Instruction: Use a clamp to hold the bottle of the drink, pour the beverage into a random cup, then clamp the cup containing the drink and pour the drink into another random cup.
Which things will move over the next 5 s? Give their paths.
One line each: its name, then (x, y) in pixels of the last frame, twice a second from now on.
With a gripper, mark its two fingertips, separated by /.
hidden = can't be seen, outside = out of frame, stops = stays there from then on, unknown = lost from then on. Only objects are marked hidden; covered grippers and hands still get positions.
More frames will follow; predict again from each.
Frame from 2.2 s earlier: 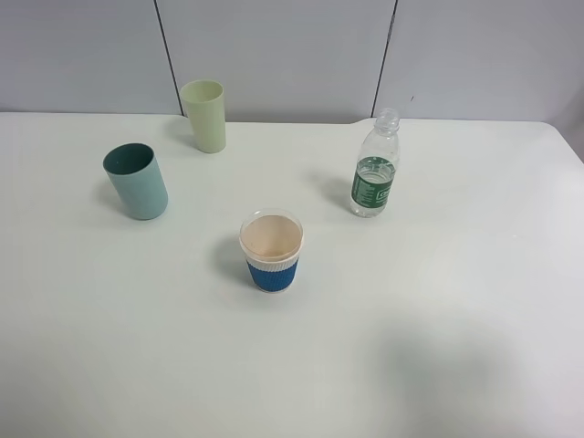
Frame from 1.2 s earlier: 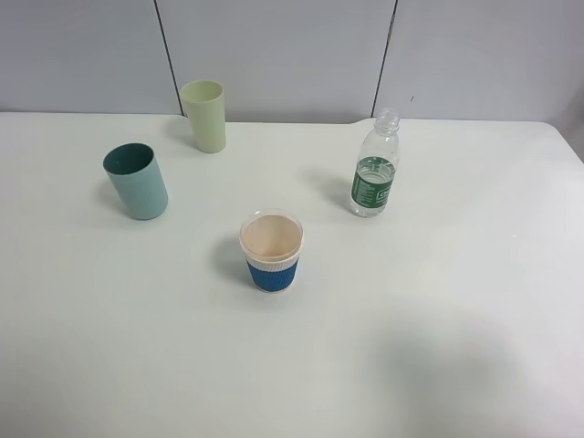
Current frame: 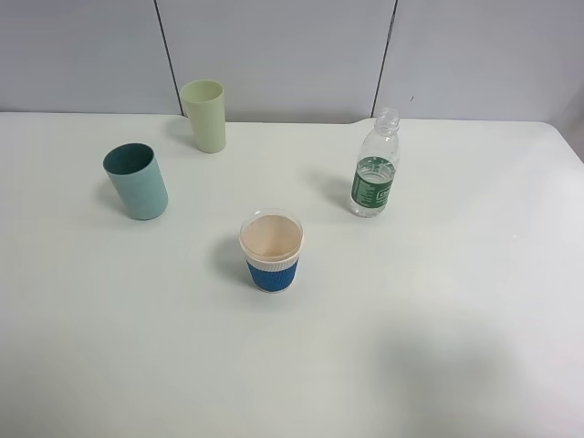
black robot gripper: outside outside outside outside (570, 174)/(576, 160) (523, 167)/(537, 147) (455, 171)/(476, 150) (404, 189)/(425, 174) (373, 197)/(405, 179) (359, 196)/(407, 170) (351, 194)/(398, 169)

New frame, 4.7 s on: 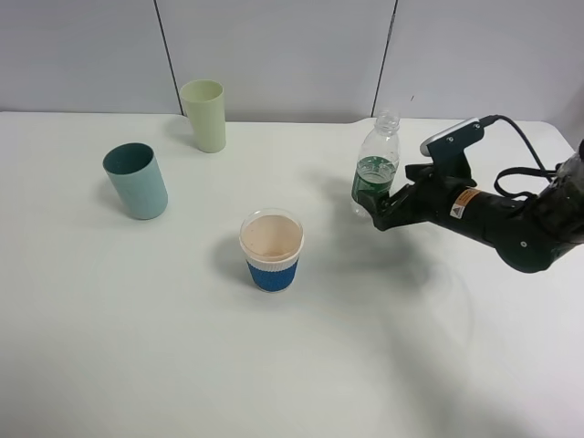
clear plastic bottle with green label: (375, 167) (375, 167) (374, 167) (372, 168) (370, 168) (370, 143) (356, 141) (336, 157) (327, 168) (325, 172) (315, 161)
black robot gripper: (358, 195)/(406, 170) (346, 192)/(392, 169) (340, 190)/(382, 169) (342, 189)/(379, 172) (343, 189)/(378, 174) (342, 171)/(379, 154) (335, 171)/(368, 146) (322, 184)/(347, 150) (322, 193)/(335, 151) (329, 194)/(329, 150) (325, 182)/(318, 138)

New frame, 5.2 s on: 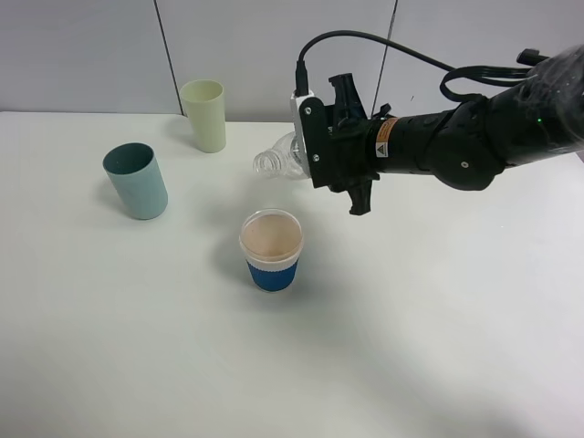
clear plastic bottle with green label: (306, 151) (306, 153) (304, 153) (303, 152) (301, 152) (299, 154) (299, 153) (299, 150) (300, 150) (302, 146) (299, 140)
black robot gripper: (318, 171)/(308, 127) (323, 167)/(305, 125) (326, 159)/(301, 121) (328, 149)/(298, 117) (327, 143)/(292, 115) (324, 139)/(284, 117) (324, 136)/(284, 115) (325, 134)/(285, 112) (325, 133)/(285, 112) (327, 129)/(287, 107) (326, 121)/(285, 100)

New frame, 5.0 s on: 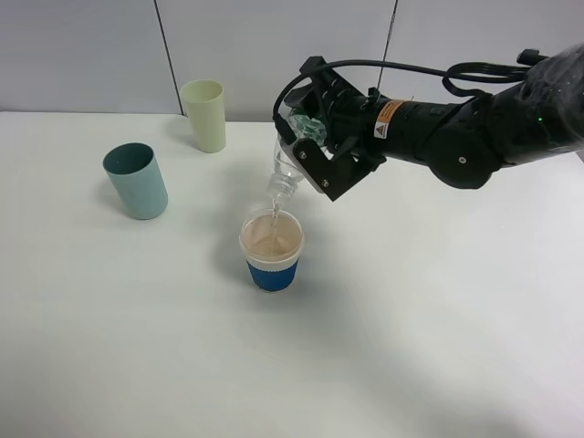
clear plastic bottle with green label: (299, 140) (297, 141) (292, 143) (284, 137) (277, 129) (273, 126) (275, 111) (299, 102) (328, 106) (352, 110) (379, 114)
black robot gripper: (326, 121)/(286, 99) (324, 121)/(282, 101) (316, 120)/(272, 101) (306, 111)/(260, 95) (298, 102)/(249, 88) (294, 99)/(244, 85) (292, 110)/(268, 78) (298, 126)/(315, 89) (311, 138)/(346, 114) (327, 148)/(364, 130) (349, 145)/(386, 132)

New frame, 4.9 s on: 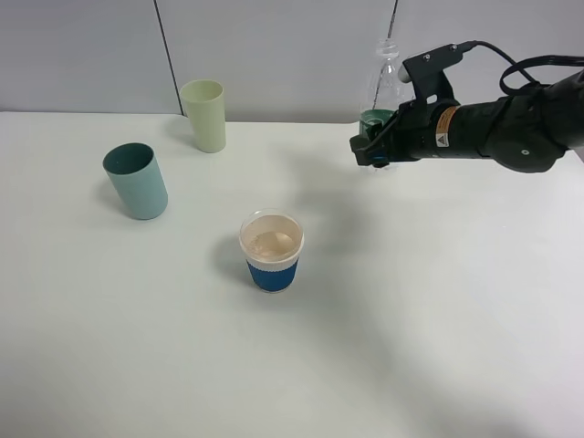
clear plastic bottle with green label: (381, 111) (368, 128) (357, 149) (354, 151) (359, 142) (360, 142) (358, 150) (358, 153) (358, 153) (356, 156) (355, 158)
black robot gripper: (351, 143)/(388, 130) (337, 157)/(374, 142) (330, 180)/(367, 164) (328, 180)/(364, 166) (332, 170)/(368, 156) (332, 169)/(368, 156) (330, 175)/(366, 161) (326, 181)/(372, 161) (322, 181)/(376, 155) (337, 170)/(384, 141) (369, 137)/(421, 105)

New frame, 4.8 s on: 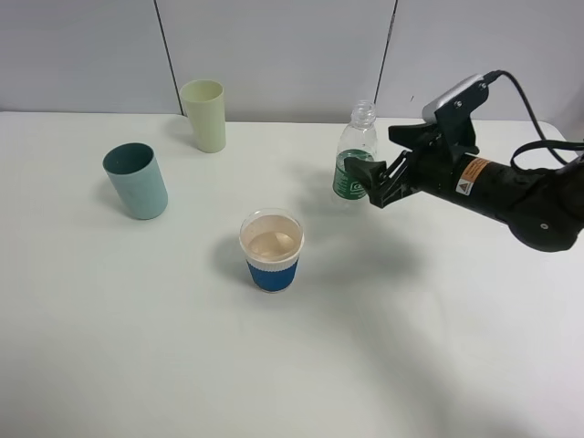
black robot gripper: (345, 164)/(389, 133) (396, 107)/(456, 75) outside outside outside outside outside outside outside outside outside

